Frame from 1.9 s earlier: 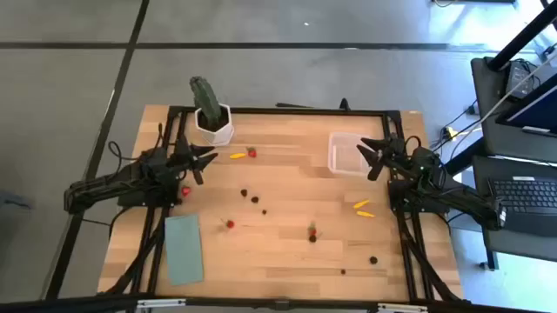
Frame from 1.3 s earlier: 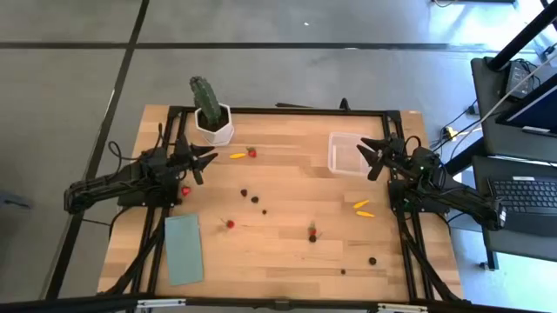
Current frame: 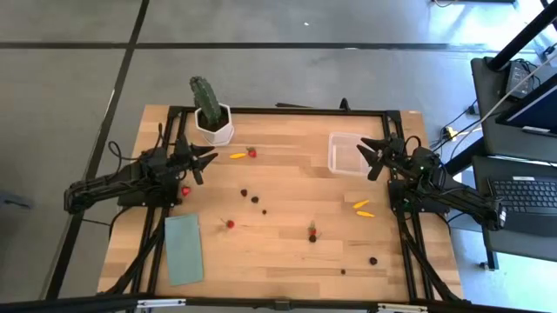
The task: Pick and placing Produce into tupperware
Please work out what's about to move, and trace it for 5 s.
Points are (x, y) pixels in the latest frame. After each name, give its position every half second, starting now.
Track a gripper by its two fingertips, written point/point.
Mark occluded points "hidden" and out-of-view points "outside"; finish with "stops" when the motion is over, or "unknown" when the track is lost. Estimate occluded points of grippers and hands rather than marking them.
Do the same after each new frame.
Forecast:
robot's right gripper: (357, 146)/(361, 139) (357, 146)/(361, 138) (357, 145)/(361, 139) (358, 146)/(360, 139) (355, 135)/(358, 127) (346, 167)/(347, 160) (352, 199)/(351, 191) (355, 206)/(353, 197) (358, 209)/(356, 201) (359, 210)/(358, 202) (360, 207)/(359, 205)

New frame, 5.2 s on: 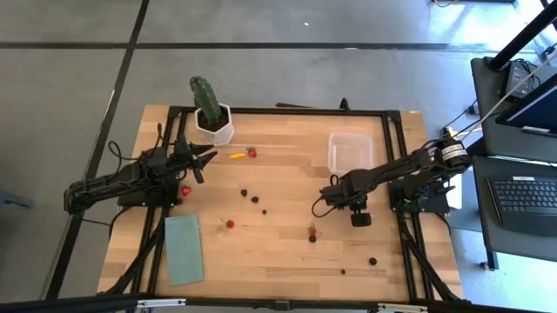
robot's right gripper: (357, 205)/(357, 205) (339, 161)/(339, 161) (348, 143)/(348, 143) (349, 155)/(349, 155) (347, 155)/(350, 153) (340, 154)/(347, 144) (361, 187)/(365, 173) (363, 216)/(366, 203) (366, 223)/(368, 209) (361, 220)/(362, 210) (362, 217)/(362, 213)

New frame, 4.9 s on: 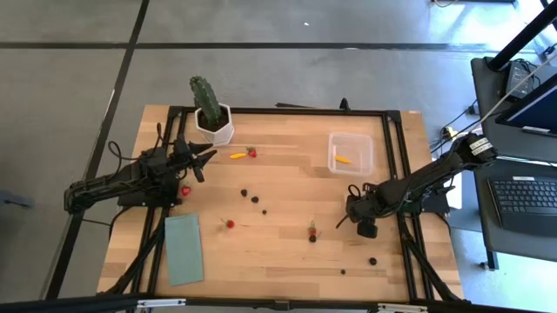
robot's right gripper: (362, 218)/(362, 212) (357, 213)/(357, 213) (343, 152)/(343, 151) (350, 112)/(350, 112) (345, 138)/(345, 138) (348, 155)/(349, 155) (348, 158)/(350, 157) (339, 148)/(347, 141) (321, 151)/(322, 138) (308, 183)/(306, 168) (318, 214)/(317, 199)

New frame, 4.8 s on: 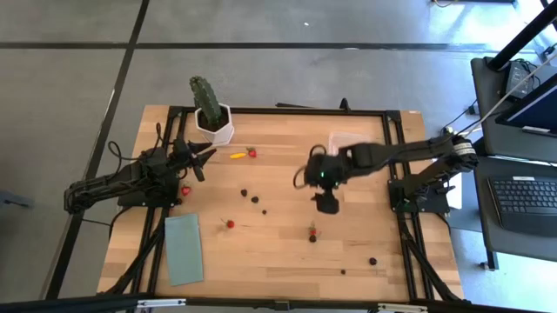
robot's right gripper: (312, 201)/(311, 185) (329, 236)/(327, 220) (337, 255)/(335, 238) (326, 271)/(328, 254) (334, 282)/(339, 266) (337, 280)/(342, 265) (340, 280)/(344, 266) (343, 277)/(345, 269) (344, 275)/(346, 271) (346, 265)/(347, 263) (364, 188)/(366, 187)

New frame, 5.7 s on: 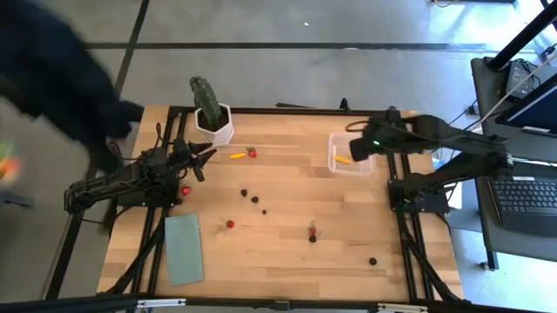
robot's right gripper: (363, 144)/(365, 143) (351, 146)/(353, 145) (341, 152)/(342, 151) (339, 150)/(343, 147) (344, 149)/(349, 145) (362, 166)/(369, 162) (361, 203)/(374, 191) (370, 249)/(380, 234) (373, 275)/(382, 259) (373, 266)/(385, 254) (369, 266)/(382, 254)

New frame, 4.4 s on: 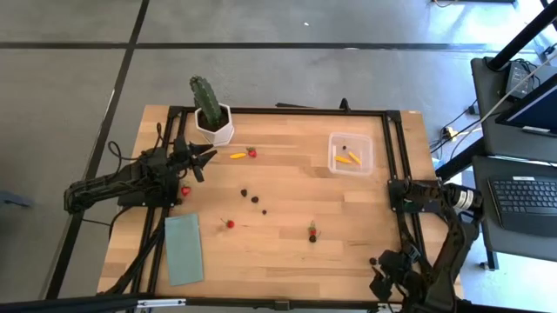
blackberry: (372, 261) (372, 261) (372, 261) (372, 261) (372, 262) (369, 263) (367, 247) hidden hidden hidden hidden
robot's right gripper: (374, 266)/(386, 253) (370, 265)/(383, 253) (366, 267)/(379, 256) (366, 265)/(377, 255) (367, 262)/(375, 254) (366, 263)/(371, 259) (366, 257)/(371, 253) (364, 199)/(370, 196) (362, 153)/(368, 151) (352, 141)/(357, 139) (339, 150)/(344, 148)

